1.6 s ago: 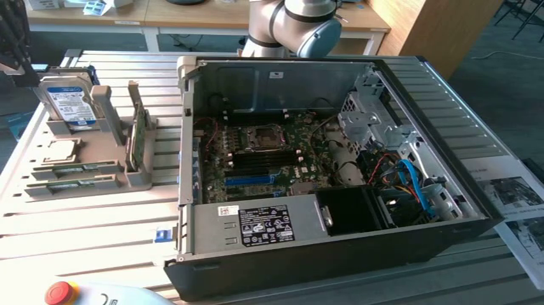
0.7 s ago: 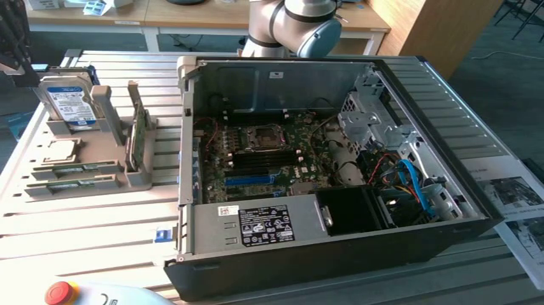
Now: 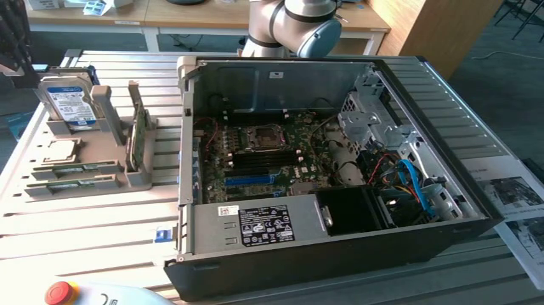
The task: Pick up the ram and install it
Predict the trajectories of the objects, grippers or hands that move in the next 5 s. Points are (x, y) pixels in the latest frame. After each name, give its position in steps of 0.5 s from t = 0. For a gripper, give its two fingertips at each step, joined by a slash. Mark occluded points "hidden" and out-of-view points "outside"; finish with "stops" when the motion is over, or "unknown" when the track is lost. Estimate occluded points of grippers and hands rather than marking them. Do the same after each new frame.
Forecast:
gripper: (36, 85)/(35, 87) (37, 83)/(34, 90) (37, 83)/(34, 90) (39, 87)/(36, 93) (41, 92)/(39, 98) (44, 96)/(42, 103) (47, 101)/(45, 107) (49, 106)/(47, 112) (52, 110)/(50, 116) (54, 113)/(52, 120) (56, 117)/(54, 123)

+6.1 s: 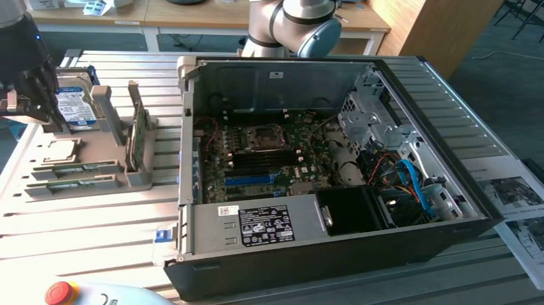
gripper: (60, 125)/(58, 131) (62, 128)/(60, 134) (67, 139)/(65, 145) (69, 142)/(67, 148) (71, 146)/(69, 152) (73, 149)/(71, 155) (74, 152)/(73, 158) (75, 154)/(74, 160) (75, 155)/(73, 161) (74, 158)/(73, 164) (74, 160)/(72, 166)

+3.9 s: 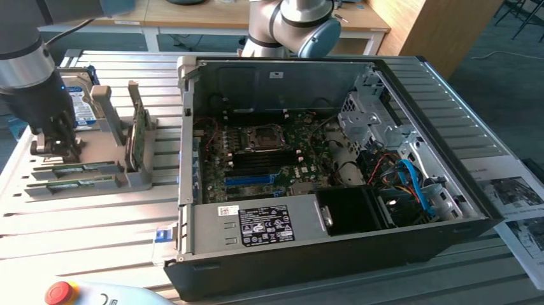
gripper: (75, 154)/(74, 160) (74, 157)/(73, 163) (74, 160)/(72, 166) (73, 162)/(72, 169) (73, 165)/(71, 171) (72, 167)/(71, 173) (72, 169)/(71, 175) (72, 169)/(71, 175) (75, 169)/(73, 176) (79, 170)/(77, 176) (82, 170)/(81, 176)

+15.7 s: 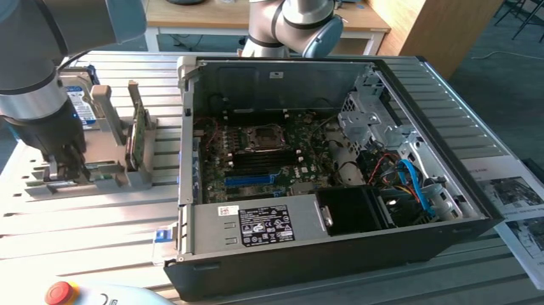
green RAM stick: (71, 181) (70, 180) (69, 178) (68, 177) (67, 176) (65, 174) (64, 172) (62, 171) (60, 167) (57, 164) (55, 162)
gripper: (84, 178)/(84, 179) (83, 177)/(83, 178) (82, 176)/(82, 177) (81, 174)/(81, 175) (81, 173)/(80, 173) (80, 171)/(80, 172) (79, 170)/(79, 171) (78, 169)/(78, 169) (76, 166)/(76, 167) (74, 162)/(74, 163) (72, 158)/(71, 159)

